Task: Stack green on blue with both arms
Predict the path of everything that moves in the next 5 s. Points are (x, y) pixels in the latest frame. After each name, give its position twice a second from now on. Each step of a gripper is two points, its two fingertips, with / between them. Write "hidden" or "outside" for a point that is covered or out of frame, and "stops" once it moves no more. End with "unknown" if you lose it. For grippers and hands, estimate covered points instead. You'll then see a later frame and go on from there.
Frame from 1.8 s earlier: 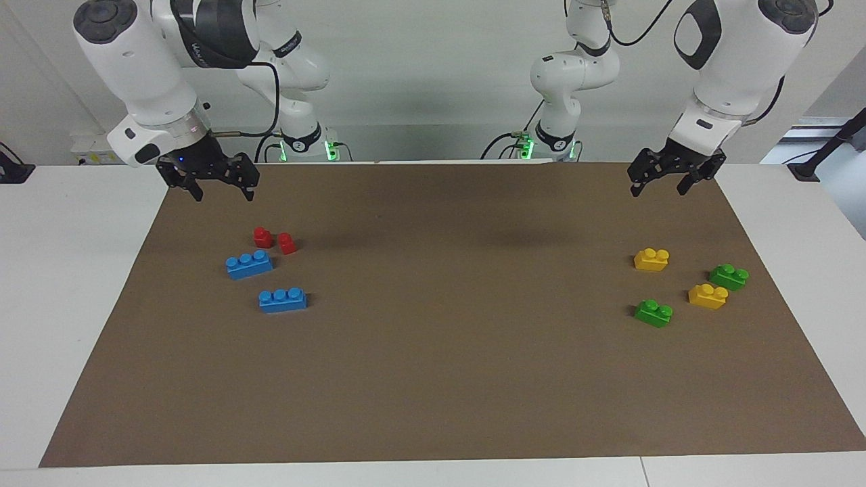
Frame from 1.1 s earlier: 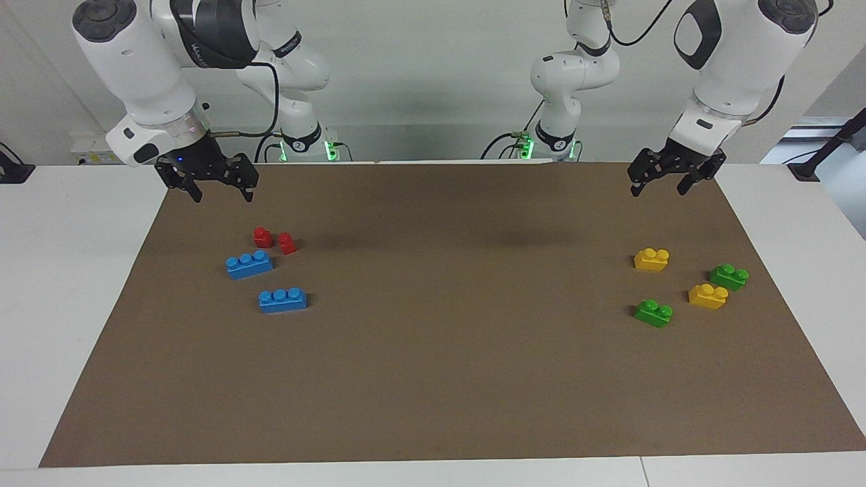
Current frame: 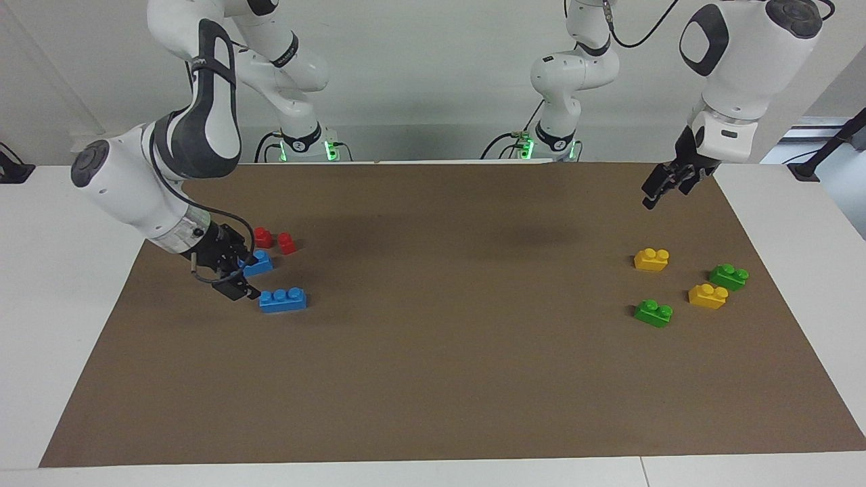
long blue brick: (283, 300) (283, 300) (283, 300) (283, 300) (283, 300) (279, 302) (357, 298) (464, 271) (466, 274) stops
green brick: (654, 313) (654, 313) (654, 313) (654, 313) (654, 313) (654, 313) (654, 315) (655, 295) (606, 270) (553, 259) (502, 255)
robot's left gripper: (651, 203)/(684, 190) (665, 247)/(677, 221) (669, 294)/(673, 265) (675, 324)/(675, 293) (664, 331)/(663, 300) (663, 331)/(662, 302) (664, 325)/(664, 314) (666, 309)/(665, 297) (624, 276)/(621, 263) (561, 272)/(558, 259) (501, 265)/(499, 254)
robot's right gripper: (256, 266)/(258, 296) (264, 280)/(263, 312) (270, 281)/(268, 312) (274, 284)/(273, 315) (280, 297)/(278, 317) (275, 302)/(274, 314) (346, 299)/(347, 312) (455, 269)/(456, 282) (465, 271)/(465, 282) (459, 275)/(459, 287) (456, 276)/(456, 288)

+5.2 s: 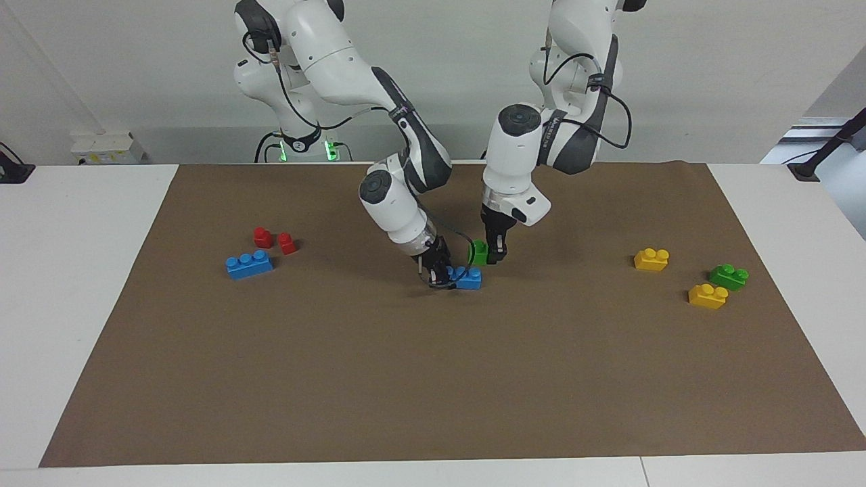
green brick: (482, 253) (470, 265) stops
robot's left gripper: (493, 264)/(491, 253) (479, 275)/(478, 264) (478, 276)/(477, 266) (476, 279)/(475, 269) (490, 288)/(487, 261) (545, 289)/(539, 260) (604, 293)/(604, 262) (622, 279)/(644, 253) (640, 241)/(679, 228) (632, 198)/(676, 192) (630, 195)/(672, 192)
robot's right gripper: (456, 276)/(456, 288) (456, 277)/(455, 288) (456, 277)/(455, 288) (455, 277)/(455, 288) (451, 271)/(450, 297) (417, 277)/(413, 311) (342, 263)/(350, 294) (256, 223)/(291, 232) (213, 199)/(260, 198) stops

